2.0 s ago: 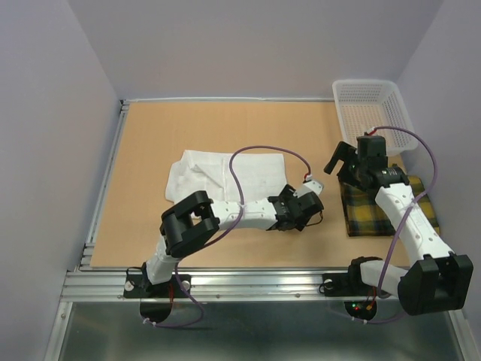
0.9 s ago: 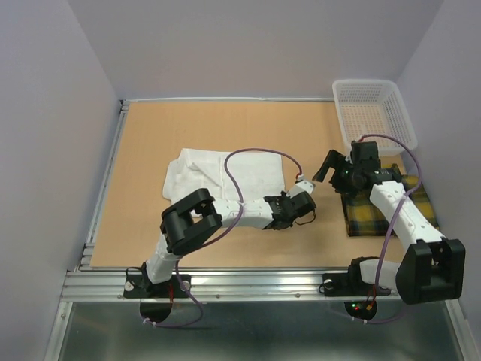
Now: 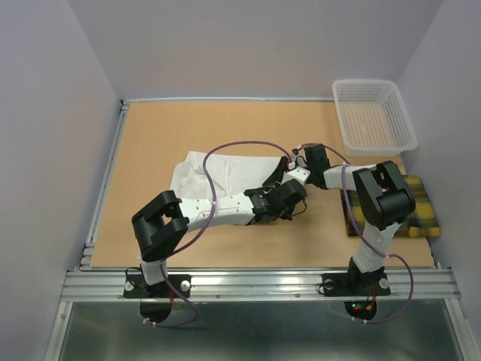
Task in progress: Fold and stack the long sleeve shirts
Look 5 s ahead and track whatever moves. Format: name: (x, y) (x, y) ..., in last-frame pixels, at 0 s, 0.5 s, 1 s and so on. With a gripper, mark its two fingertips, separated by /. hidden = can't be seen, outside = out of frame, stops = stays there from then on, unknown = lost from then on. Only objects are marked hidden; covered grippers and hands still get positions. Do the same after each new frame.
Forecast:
white long sleeve shirt: (229, 187) (229, 187) (254, 190) (265, 184) (265, 184) (264, 183) (263, 183) (256, 190) (249, 192) stops
robot's left gripper: (289, 208)/(289, 208) (278, 201)/(294, 208) (208, 173)/(230, 170) (187, 203)/(202, 195) (202, 203)/(213, 196) (210, 199)/(217, 194) (217, 200)/(217, 200) (222, 203)/(222, 203) stops
robot's right gripper: (263, 186)/(273, 194) (269, 193)/(269, 193) (288, 183)/(288, 183) (300, 172)/(300, 172) (299, 172)/(299, 172) (300, 168)/(300, 168) (297, 161)/(297, 161) (278, 166)/(278, 166) (253, 183)/(253, 182) (241, 193)/(246, 190) (243, 199)/(246, 196)

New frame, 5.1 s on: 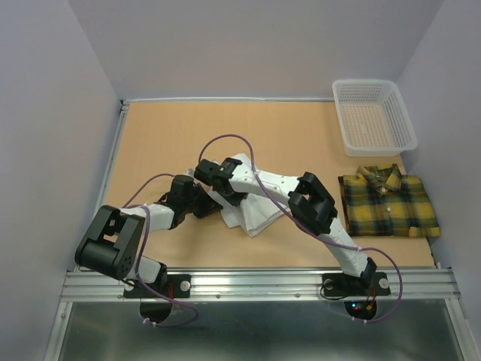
robot's left gripper: (221, 207)/(221, 207) (221, 207)/(221, 207) (216, 209)/(216, 209) (215, 210)/(215, 210) (215, 210)/(215, 210) (196, 208)/(207, 198) (212, 178)/(217, 174) (218, 185)/(220, 183) (221, 174)/(223, 172) (224, 168)/(227, 167) (221, 157)/(231, 154)
robot's right gripper: (243, 199)/(246, 197) (244, 203)/(245, 201) (238, 198)/(238, 198) (232, 196)/(232, 196) (237, 202)/(237, 201) (231, 190)/(243, 181) (237, 205)/(246, 201) (232, 235)/(238, 233) (240, 227)/(245, 225) (248, 223)/(253, 222) (249, 223)/(255, 221)

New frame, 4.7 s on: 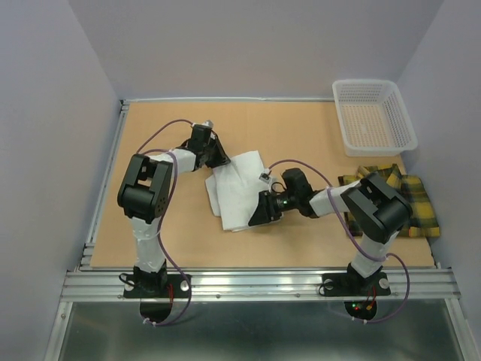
white long sleeve shirt: (242, 192) (243, 194) (246, 192) (247, 191) (240, 189) (244, 188) (244, 188) (244, 184) (243, 180) stops
robot's left gripper: (225, 162)/(229, 160) (211, 154)/(227, 148) (213, 206)/(225, 201) (213, 187)/(220, 185) (196, 166)/(215, 160) (229, 212)/(236, 210) (227, 216)/(232, 214) (197, 188)/(214, 183) (249, 180)/(271, 189) (271, 193)/(287, 206) (274, 193)/(285, 200)
robot's right gripper: (249, 225)/(253, 224) (249, 198)/(258, 194) (267, 195)/(275, 193) (257, 223)/(261, 222) (246, 197)/(256, 196) (254, 180)/(262, 181) (275, 182)/(281, 185) (270, 198)/(278, 201) (297, 167)/(318, 173) (329, 171)/(354, 184) (332, 173)/(356, 187)

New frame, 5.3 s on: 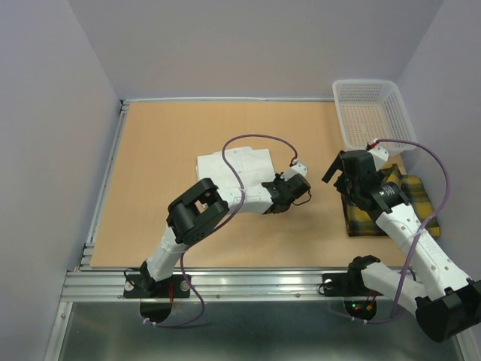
white long sleeve shirt: (236, 175) (228, 178) (225, 180) (232, 184) (239, 188) (256, 180) (291, 139) (306, 131) (283, 176) (267, 184) (262, 187)
robot's left gripper: (274, 191)/(274, 191) (263, 195)/(263, 195) (262, 200)/(262, 200) (265, 202)/(265, 202) (248, 196)/(267, 199) (168, 169)/(193, 162) (160, 188)/(184, 179) (162, 187)/(186, 179) (162, 186)/(186, 178) (159, 176)/(183, 166) (171, 187)/(193, 176)
robot's right gripper: (330, 174)/(354, 187) (307, 177)/(328, 190) (270, 179)/(284, 193) (247, 182)/(256, 191) (257, 190)/(257, 190) (274, 180)/(274, 180) (314, 126)/(314, 126) (304, 144)/(304, 144) (257, 192)/(257, 192) (230, 213)/(245, 195) (253, 187)/(264, 182)

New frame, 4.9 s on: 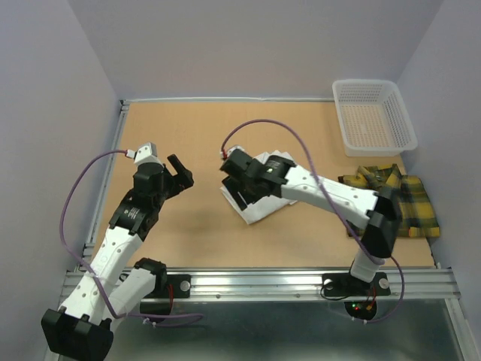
white long sleeve shirt: (262, 187) (262, 188) (259, 194) (259, 199) (259, 199) (259, 199) (259, 199) (251, 197) (221, 192) (216, 191) (208, 192)
yellow plaid folded shirt: (389, 204) (389, 204) (389, 204) (389, 204) (389, 204) (389, 204) (389, 204) (388, 204) (375, 202) (323, 198) (294, 199)
robot's left gripper: (168, 183)/(190, 173) (177, 187)/(198, 177) (195, 188)/(215, 180) (225, 183)/(242, 176) (219, 202)/(235, 196) (220, 188)/(242, 189) (230, 187)/(251, 189) (238, 191)/(258, 192) (199, 185)/(220, 184) (177, 171)/(199, 164) (162, 195)/(183, 183)
robot's right gripper: (243, 200)/(258, 189) (246, 200)/(248, 199) (234, 224)/(237, 222) (282, 163)/(289, 164) (292, 191)/(298, 193) (294, 191)/(309, 200) (322, 186)/(343, 195) (345, 193)/(365, 203) (344, 202)/(344, 202) (288, 202)/(288, 202) (256, 206)/(256, 206)

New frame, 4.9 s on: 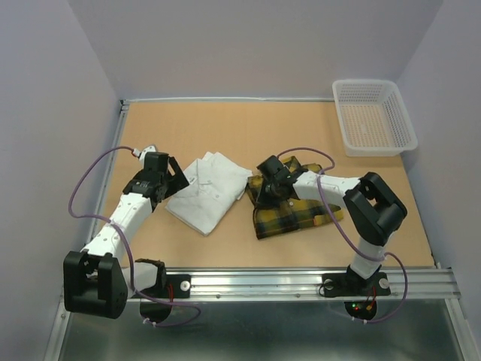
white long sleeve shirt: (208, 192) (208, 192) (208, 192) (209, 190) (208, 188) (207, 181) (221, 162) (245, 159) (267, 173) (289, 186) (291, 194)
robot's left gripper: (162, 194)/(183, 183) (161, 209)/(179, 194) (170, 223)/(185, 207) (177, 215)/(186, 204) (182, 210)/(182, 210) (174, 197)/(174, 197) (187, 159)/(187, 159) (238, 166)/(238, 166) (255, 176)/(255, 176) (256, 184)/(256, 184) (255, 193)/(255, 193)
robot's right gripper: (256, 207)/(256, 207) (243, 184)/(260, 185) (237, 160)/(255, 155) (231, 174)/(247, 169) (226, 172)/(237, 168) (230, 170)/(230, 170) (242, 141)/(243, 141) (297, 163)/(297, 163) (322, 183)/(322, 183) (325, 185)/(326, 185) (325, 192)/(326, 192)

